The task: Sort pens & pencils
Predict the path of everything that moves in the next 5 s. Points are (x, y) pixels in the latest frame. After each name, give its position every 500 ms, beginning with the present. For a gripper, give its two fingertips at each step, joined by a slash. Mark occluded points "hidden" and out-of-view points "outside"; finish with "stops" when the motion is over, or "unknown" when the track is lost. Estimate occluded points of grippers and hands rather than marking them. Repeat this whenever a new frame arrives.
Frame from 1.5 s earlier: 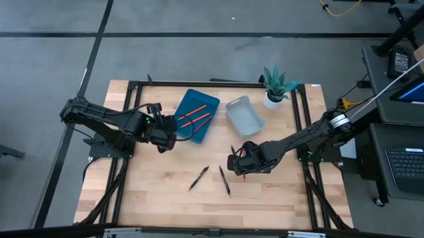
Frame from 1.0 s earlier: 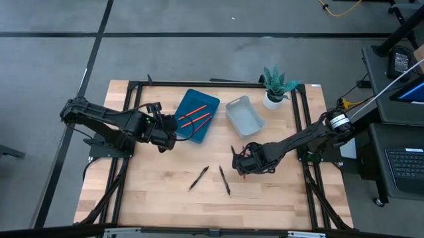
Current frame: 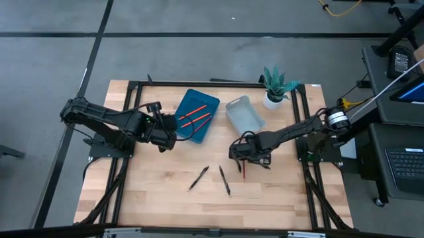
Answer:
red pencil: (243, 163) (243, 163) (243, 163) (243, 163) (243, 163) (244, 164) (245, 164) (246, 165) (248, 167) stops

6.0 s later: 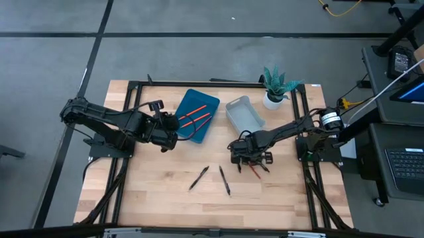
red pencil: (252, 168) (249, 171) (248, 171) (246, 168) (240, 157) (221, 133) (209, 122) (199, 115) (197, 114) (197, 116) (198, 118)
robot's left gripper: (172, 117)/(173, 120) (172, 117)/(173, 120) (172, 117)/(173, 120) (172, 117)/(173, 120) (173, 117)/(174, 120) (163, 104)/(164, 107) (152, 94)/(153, 96) (147, 99)/(148, 101) (148, 98)/(150, 101) stops
robot's right gripper: (247, 167)/(251, 167) (248, 167)/(249, 167) (247, 167)/(248, 167) (244, 165)/(245, 165) (240, 155)/(241, 154) (222, 130)/(223, 130) (197, 115)/(198, 115) (194, 105)/(195, 104) (197, 107)/(197, 107) (196, 113)/(196, 113) (197, 113)/(197, 113)

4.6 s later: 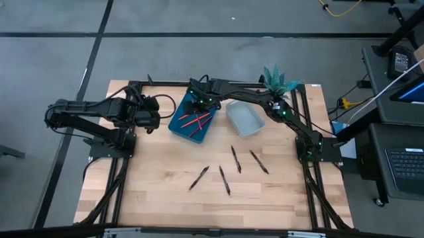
red pencil: (197, 117) (198, 118) (198, 120) (197, 122) (194, 122) (191, 123) stops
robot's left gripper: (149, 98)/(151, 101) (151, 98)/(152, 101) (151, 98)/(152, 101) (151, 98)/(152, 101) (151, 98)/(152, 101) (151, 98)/(152, 101) (149, 97)/(150, 99) (139, 98)/(140, 100) (146, 118)/(147, 120) (150, 133)/(151, 136) (151, 135)/(152, 137)
robot's right gripper: (196, 112)/(197, 112) (197, 113)/(197, 113) (197, 118)/(197, 117) (195, 117)/(196, 117) (191, 117)/(192, 117) (190, 116)/(193, 115) (188, 120)/(191, 120) (202, 127)/(205, 126) (225, 146)/(229, 144) (246, 175)/(250, 172) (261, 172)/(265, 170)

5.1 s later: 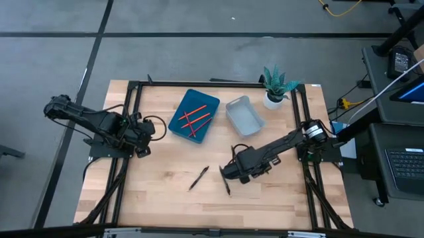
black pen: (259, 162) (259, 162) (259, 162) (259, 162) (259, 162) (258, 162) (259, 162) (259, 162) (259, 161) (262, 158) (256, 141)
robot's right gripper: (262, 171)/(266, 169) (261, 168)/(265, 166) (256, 165)/(259, 163) (262, 160)/(265, 158) (258, 162)/(262, 160) (258, 164)/(262, 162) (258, 164)/(261, 163) (258, 163)/(259, 162) (259, 162)/(260, 162) (261, 159)/(262, 159) (256, 145)/(257, 144)

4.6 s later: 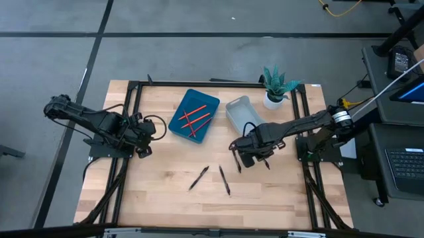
black pen: (262, 157) (254, 135) (249, 117) (248, 113) (246, 113) (244, 116) (242, 118) stops
robot's left gripper: (153, 135)/(153, 138) (153, 134)/(154, 136) (153, 133)/(154, 136) (153, 128)/(154, 131) (153, 125)/(153, 128) stops
robot's right gripper: (261, 157)/(262, 157) (256, 138)/(257, 137) (247, 116)/(248, 116) (247, 114)/(248, 114) (245, 116)/(246, 116) (243, 116)/(247, 114) (247, 119)/(252, 117) (239, 146)/(243, 142) (229, 165)/(234, 163) (230, 158)/(235, 157) (233, 157)/(238, 155)

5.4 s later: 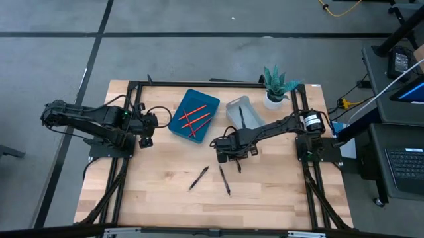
black pen: (236, 159) (236, 161) (238, 164) (240, 163) (242, 154) (241, 130) (245, 116) stops
robot's right gripper: (233, 159)/(237, 158) (235, 159)/(236, 159) (235, 164)/(237, 164) (241, 163)/(242, 163) (241, 152)/(242, 151) (240, 128)/(241, 128) (246, 115)/(247, 114) (245, 115)/(246, 115) (243, 118)/(244, 118) (242, 118)/(247, 116) (240, 115)/(246, 113)

